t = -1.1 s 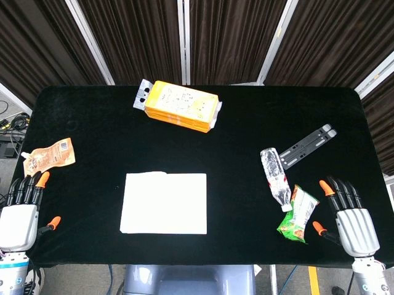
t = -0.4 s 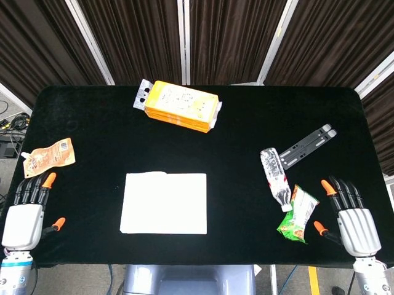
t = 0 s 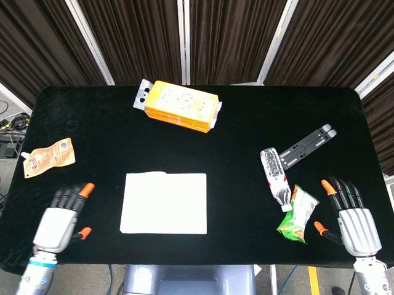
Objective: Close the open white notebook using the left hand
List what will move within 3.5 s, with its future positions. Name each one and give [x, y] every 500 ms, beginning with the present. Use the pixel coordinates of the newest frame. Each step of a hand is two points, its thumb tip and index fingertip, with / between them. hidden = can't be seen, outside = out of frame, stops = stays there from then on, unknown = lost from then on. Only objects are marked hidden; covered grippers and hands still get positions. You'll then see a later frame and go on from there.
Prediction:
white notebook: [164, 203] [164, 203] [164, 203] [164, 203] [164, 198] [166, 192] [177, 200] [177, 200]
left robot hand: [90, 229]/[92, 185] [118, 237]/[128, 197] [128, 235]/[140, 198] [130, 233]/[143, 196] [129, 224]/[143, 189] [136, 207]/[146, 173] [148, 203]/[160, 171] [114, 211]/[119, 171]

